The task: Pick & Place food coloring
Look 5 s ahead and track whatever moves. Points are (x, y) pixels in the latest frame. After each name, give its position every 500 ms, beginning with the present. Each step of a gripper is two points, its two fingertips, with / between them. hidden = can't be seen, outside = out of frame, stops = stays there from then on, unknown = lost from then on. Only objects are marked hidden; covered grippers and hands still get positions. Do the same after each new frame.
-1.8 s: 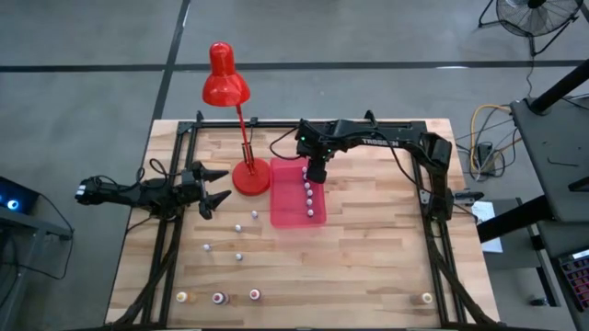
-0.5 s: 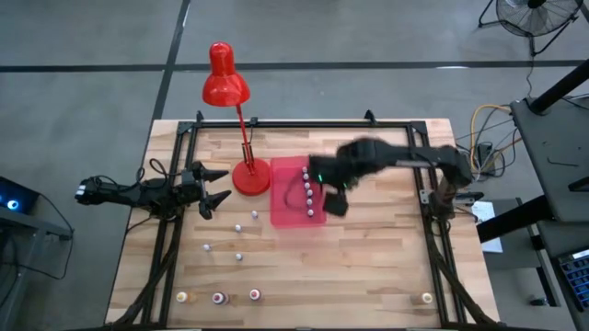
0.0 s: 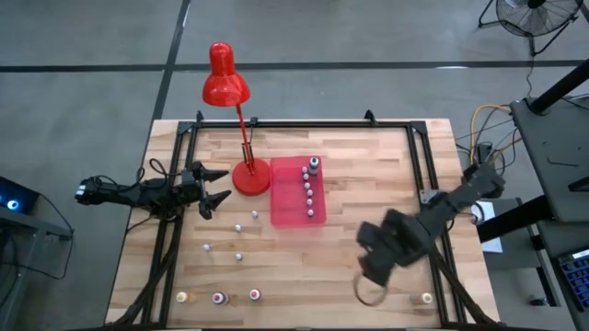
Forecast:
robot's right gripper: (371, 257)/(379, 237) (407, 280)/(419, 262) (417, 307)/(428, 288) (419, 311)/(428, 294) (422, 304)/(427, 294) (422, 295)/(425, 287) (397, 270)/(399, 262) (367, 234)/(369, 227) (349, 202)/(352, 195) (329, 179)/(331, 172) (319, 174)/(319, 168)

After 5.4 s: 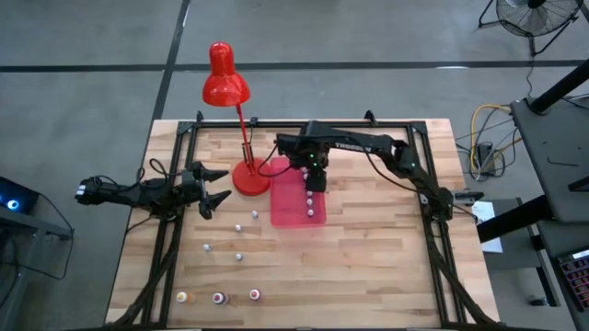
robot's right gripper: (319, 176)/(320, 170) (316, 180)/(317, 173) (316, 181)/(317, 170) (314, 177)/(316, 165) (318, 209)/(319, 196) (336, 266)/(333, 252) (353, 250)/(349, 236) (361, 214)/(362, 203) (366, 193)/(369, 185) (378, 174)/(382, 166) (377, 172)/(383, 163)

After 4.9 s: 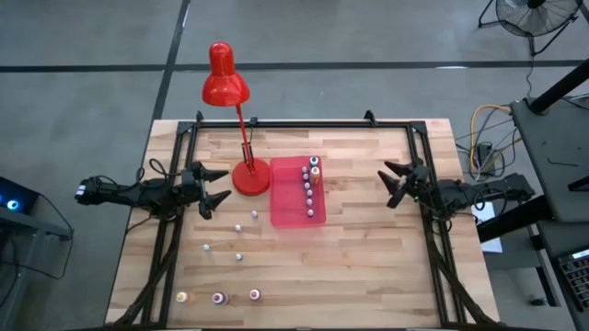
robot's left gripper: (228, 174)/(232, 190) (228, 174)/(232, 190) (228, 174)/(230, 187) (227, 176)/(229, 188) (237, 167)/(243, 184) (252, 171)/(262, 189) (237, 188)/(249, 201) (247, 210)/(261, 217) (253, 207)/(266, 215) (254, 210)/(268, 218) (256, 211)/(266, 217)

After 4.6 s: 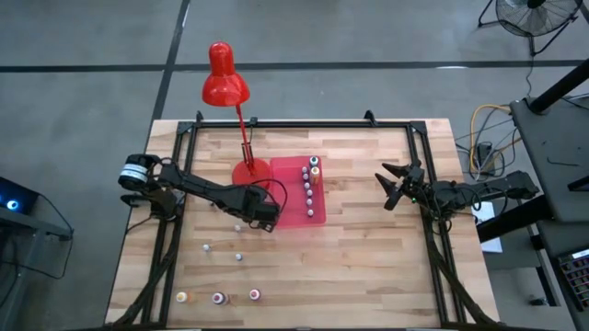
robot's left gripper: (254, 210)/(268, 218) (257, 212)/(265, 216) (258, 213)/(259, 214) (259, 201)/(261, 202) (277, 174)/(278, 175) (294, 170)/(295, 172) (299, 167)/(300, 168) (300, 166)/(301, 168) (299, 169)/(299, 171) stops

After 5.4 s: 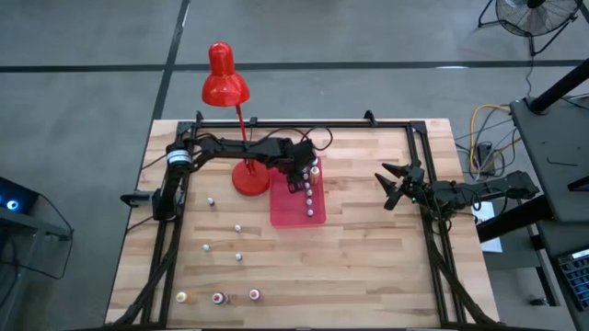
robot's left gripper: (298, 164)/(300, 172) (290, 153)/(295, 162) (250, 174)/(259, 180) (219, 182)/(230, 185) (211, 191)/(220, 193) (213, 198)/(222, 199) (212, 200)/(221, 201) (217, 200)/(219, 200) (235, 193)/(237, 194) (255, 184)/(257, 185) (283, 173)/(285, 175)

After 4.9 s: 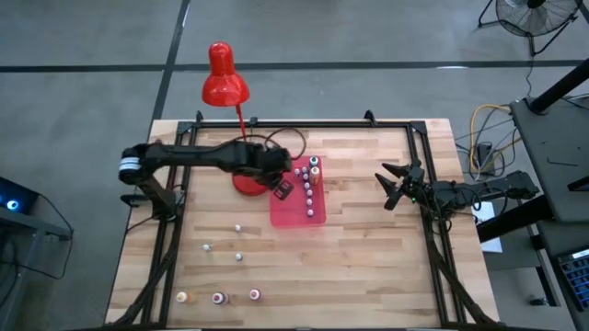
robot's left gripper: (278, 175)/(280, 177) (297, 177)/(299, 178) (302, 179)/(304, 180) (301, 178)/(303, 179) (301, 177)/(303, 180) (300, 177)/(303, 179) (292, 177)/(295, 180) (291, 172)/(295, 175) (265, 183)/(273, 191) (247, 204)/(256, 213) (237, 217)/(245, 226)

